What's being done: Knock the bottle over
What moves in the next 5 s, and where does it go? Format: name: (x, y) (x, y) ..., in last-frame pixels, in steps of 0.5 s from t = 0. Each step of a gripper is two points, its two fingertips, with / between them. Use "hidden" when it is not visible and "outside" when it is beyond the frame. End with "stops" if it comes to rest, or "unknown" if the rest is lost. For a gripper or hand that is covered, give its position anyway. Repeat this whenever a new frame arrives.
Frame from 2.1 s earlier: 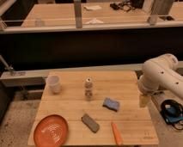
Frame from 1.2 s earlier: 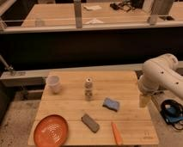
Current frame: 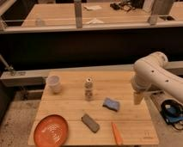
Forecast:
robot's right gripper: (136, 103)/(130, 83) (132, 102)/(125, 82) (129, 101)/(121, 82) (122, 100)/(114, 81) (117, 100)/(108, 81) (112, 100)/(104, 82) (108, 99)/(100, 82) (106, 99)/(97, 82) (103, 98)/(96, 85) (100, 96)/(96, 89) (97, 94)/(95, 91)

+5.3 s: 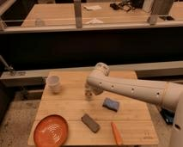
robot's right gripper: (96, 94)/(94, 91) (94, 94)/(92, 90) (93, 94)/(91, 90) (93, 94)/(91, 90) (93, 93)/(90, 90) (92, 93)/(90, 90) stops

